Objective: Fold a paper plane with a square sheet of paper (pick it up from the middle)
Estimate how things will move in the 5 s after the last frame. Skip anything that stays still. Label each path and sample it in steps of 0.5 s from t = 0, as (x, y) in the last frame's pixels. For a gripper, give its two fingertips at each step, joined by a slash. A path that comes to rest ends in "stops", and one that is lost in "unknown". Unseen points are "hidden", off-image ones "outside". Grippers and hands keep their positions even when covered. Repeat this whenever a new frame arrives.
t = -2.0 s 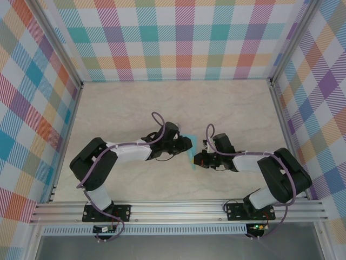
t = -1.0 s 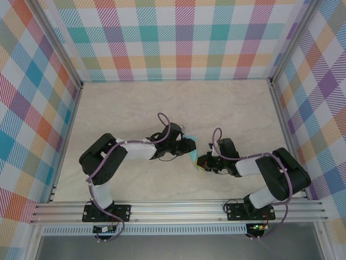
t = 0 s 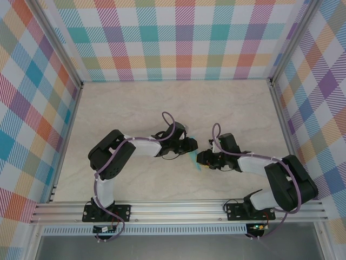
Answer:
robot's right gripper: (196, 160)/(199, 162) (194, 160)/(199, 162) (195, 161)/(198, 162) (196, 161)/(198, 162) (194, 160)/(199, 162) (194, 161)/(198, 162) (196, 156)/(198, 156) (194, 157)/(194, 157) (193, 160)/(193, 160) (193, 161)/(193, 161) (194, 165)/(195, 165)

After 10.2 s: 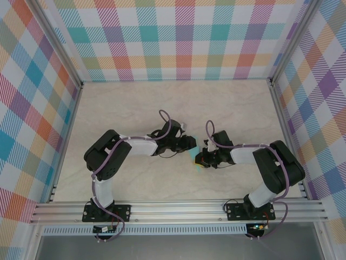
robot's left gripper: (192, 146)/(196, 145) (193, 146)/(197, 145) (186, 143)/(190, 141) (177, 133)/(181, 131) (193, 136)/(196, 134) (189, 140)/(193, 138) (185, 137)/(188, 135) (182, 127)/(186, 125) (194, 142)/(197, 140) (193, 145)/(196, 144) (193, 145)/(196, 144)

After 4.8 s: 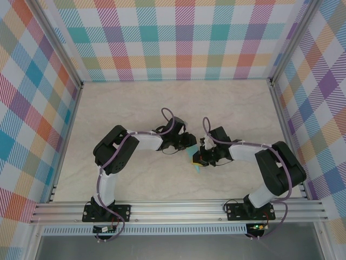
robot's left gripper: (193, 145)/(196, 143) (193, 145)/(196, 143) (193, 145)/(196, 143) (188, 141)/(197, 139) (184, 145)/(196, 145) (182, 150)/(191, 151) (181, 152)/(183, 152) (181, 154)/(181, 154) (179, 154)/(180, 154) stops
robot's right gripper: (192, 162)/(192, 163) (193, 169)/(193, 169) (198, 175)/(199, 175) (211, 162)/(213, 163) (212, 161)/(215, 163) (208, 160)/(211, 162) (201, 159)/(205, 162) (192, 155)/(198, 158) (189, 155)/(194, 158) (187, 157)/(192, 158) (185, 158)/(191, 159)

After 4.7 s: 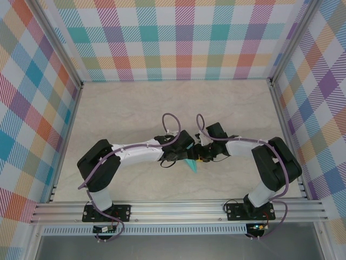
turquoise folded paper plane: (187, 153) (187, 146) (187, 138) stops
robot's left gripper: (178, 153)/(180, 152) (178, 152)/(180, 152) (170, 149)/(174, 148) (157, 149)/(161, 148) (156, 150)/(160, 148) (156, 150)/(160, 148) (154, 150)/(158, 149) (128, 147)/(141, 143) (95, 143)/(115, 136) (104, 135)/(124, 132) (109, 129)/(128, 127)
robot's right gripper: (186, 158)/(192, 159) (186, 159)/(191, 159) (190, 155)/(190, 155) (187, 144)/(189, 144) (187, 147)/(189, 147) (186, 145)/(188, 145) (185, 141)/(192, 140) (228, 125)/(245, 128) (234, 132)/(253, 134) (227, 129)/(245, 129) (228, 126)/(246, 126)

